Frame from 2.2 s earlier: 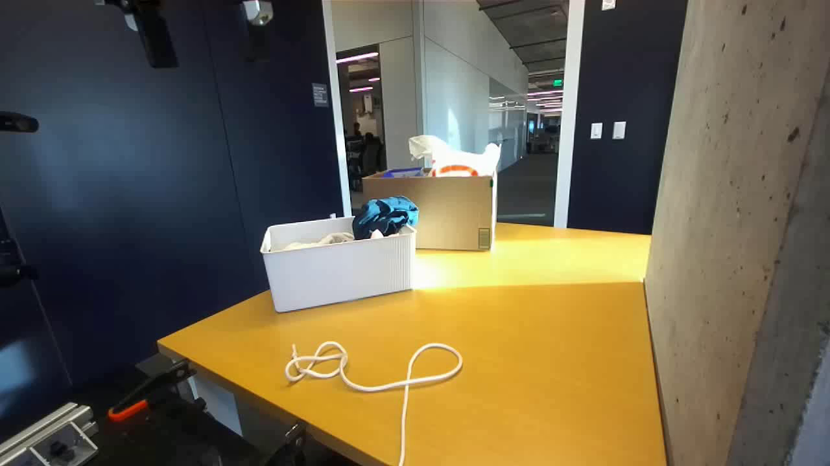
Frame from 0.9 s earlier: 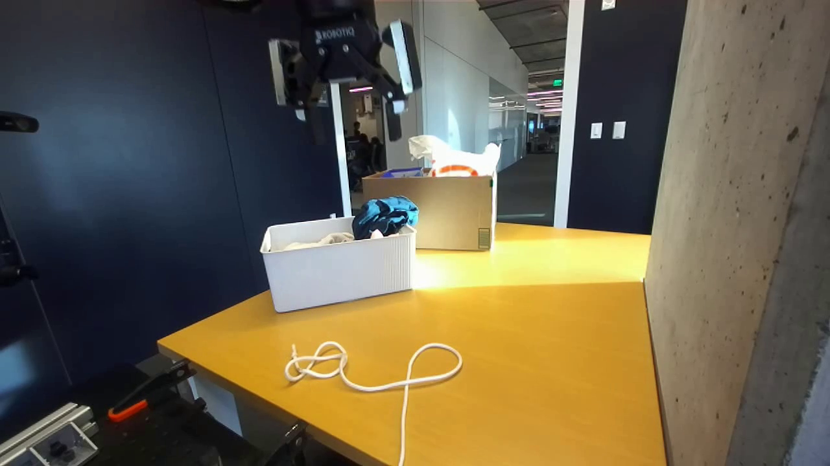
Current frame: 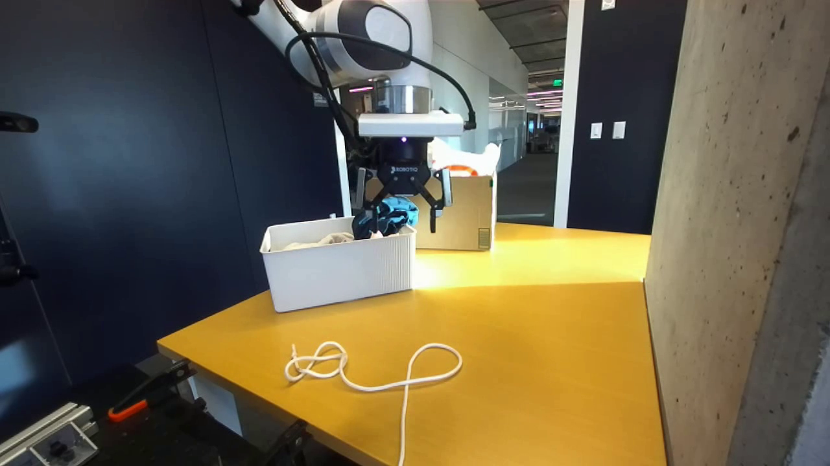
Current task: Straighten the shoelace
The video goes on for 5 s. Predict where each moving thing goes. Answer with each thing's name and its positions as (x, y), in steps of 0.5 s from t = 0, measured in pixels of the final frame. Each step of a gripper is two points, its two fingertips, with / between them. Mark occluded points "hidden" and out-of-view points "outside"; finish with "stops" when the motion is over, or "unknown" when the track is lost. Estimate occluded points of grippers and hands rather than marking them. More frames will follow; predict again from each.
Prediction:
gripper: (431, 232)/(379, 233) (433, 230)/(381, 231) (381, 266)/(324, 269) (378, 305)/(330, 318) (356, 331)/(312, 345) (347, 343)/(300, 361) (353, 346)/(307, 363) (306, 368)/(258, 382) (303, 379)/(255, 390) (309, 380)/(282, 386) (296, 383)/(294, 384)

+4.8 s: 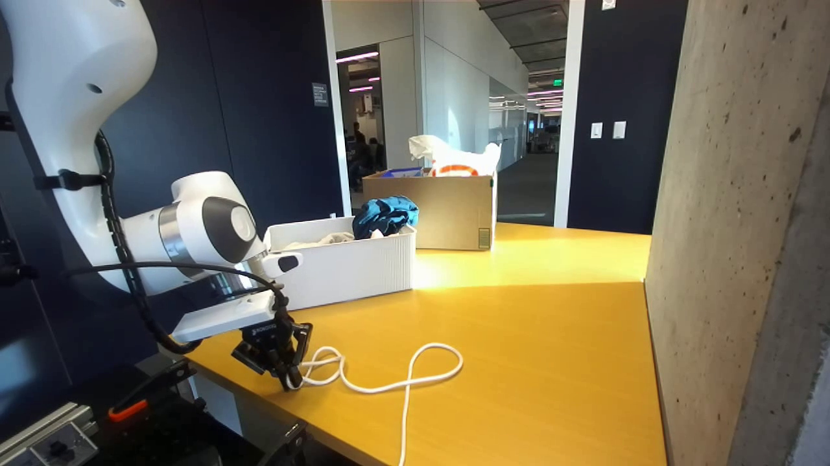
white shoelace: (380, 384) (387, 382) (409, 369) (424, 339) (438, 311) (427, 277) (384, 271) (310, 264) (266, 227) (300, 242) (335, 272)
gripper: (298, 382)/(289, 384) (314, 373)/(312, 373) (361, 312)/(359, 312) (395, 259)/(392, 259) (425, 206)/(423, 207) (407, 125)/(405, 126) (340, 141)/(338, 142) (276, 136)/(274, 136) (246, 91)/(245, 92) (330, 93)/(329, 93) (391, 148)/(390, 149)

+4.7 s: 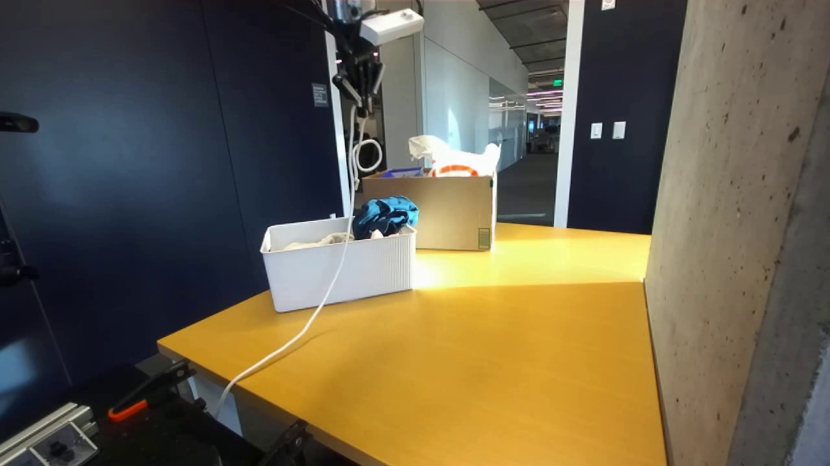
white shoelace: (324, 259) (344, 283) (355, 300) (366, 316) (375, 331) (375, 337) (381, 339) (392, 341) stops
gripper: (365, 116)/(364, 116) (405, 174)/(404, 175) (442, 221)/(440, 222) (464, 272)/(462, 272) (456, 285)/(454, 285) (454, 301)/(452, 300) (478, 312)/(462, 306) (496, 310)/(456, 299) (471, 321)/(428, 311) (470, 325)/(426, 319) (456, 349)/(410, 343)

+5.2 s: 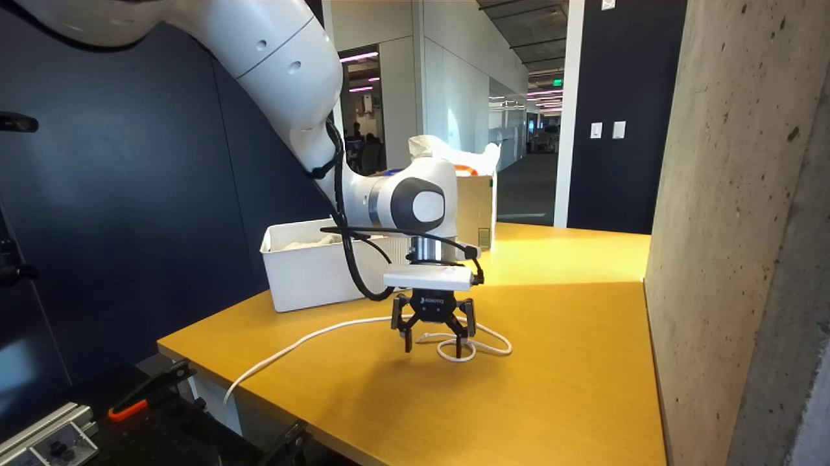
gripper: (457, 356)/(411, 351) (465, 354)/(419, 354) (459, 347)/(414, 348) (452, 351)/(412, 353) (449, 351)/(434, 352) (448, 354)/(448, 354) (450, 354)/(450, 354) (457, 340)/(457, 340) (461, 347)/(439, 351) (467, 346)/(421, 355) (465, 345)/(419, 354)

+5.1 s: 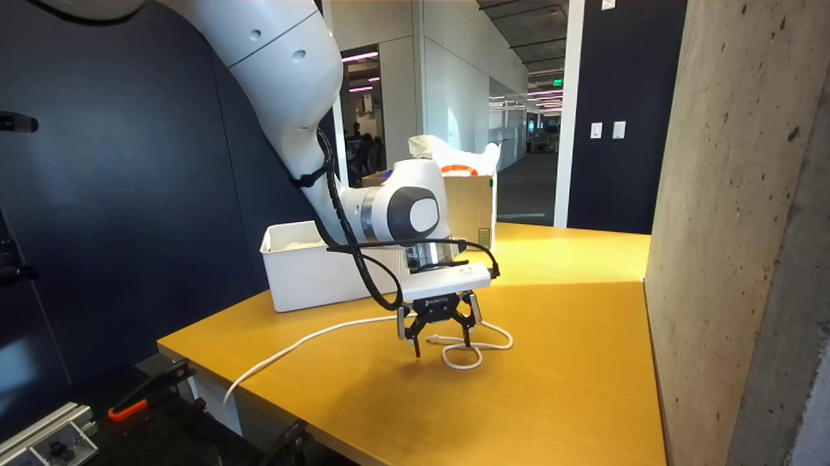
white shoelace: (397, 343) (397, 343) (398, 343) (398, 341) (398, 340) (396, 337) (394, 337) (390, 335) (387, 333) (383, 331) (380, 328)
gripper: (466, 345)/(420, 355) (464, 353)/(421, 362) (461, 355)/(440, 359) (455, 356)/(450, 357) (452, 354)/(447, 355) (447, 337)/(442, 338) (439, 336)/(433, 336) (455, 321)/(449, 320) (452, 306)/(446, 305) (443, 273)/(437, 273) (429, 264)/(424, 264)

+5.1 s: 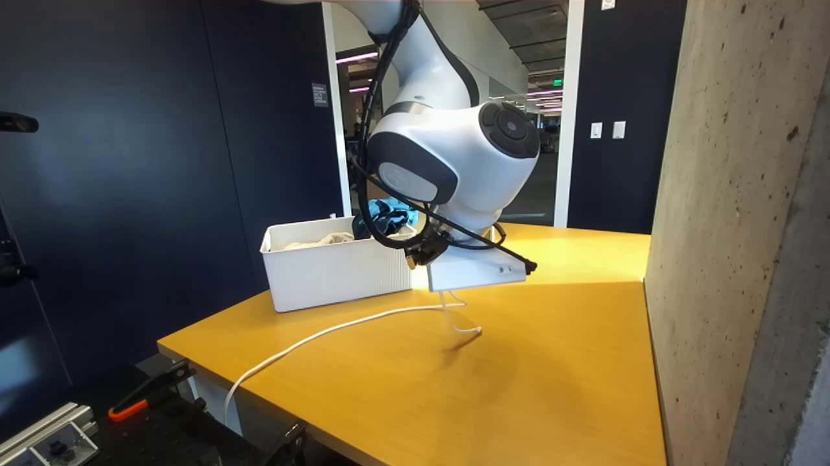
white shoelace: (379, 328) (377, 326) (365, 316) (369, 318) (396, 334) (388, 329) (368, 317) (376, 314) (350, 300) (354, 300) (367, 306)
gripper: (432, 268)/(426, 269) (436, 275)/(431, 276) (406, 223)/(401, 224) (423, 255)/(418, 256) (472, 298)/(466, 299) (458, 276)/(452, 276) (428, 249)/(423, 249) (448, 236)/(443, 236) (403, 204)/(399, 205) (386, 178)/(383, 178) (438, 203)/(430, 199)

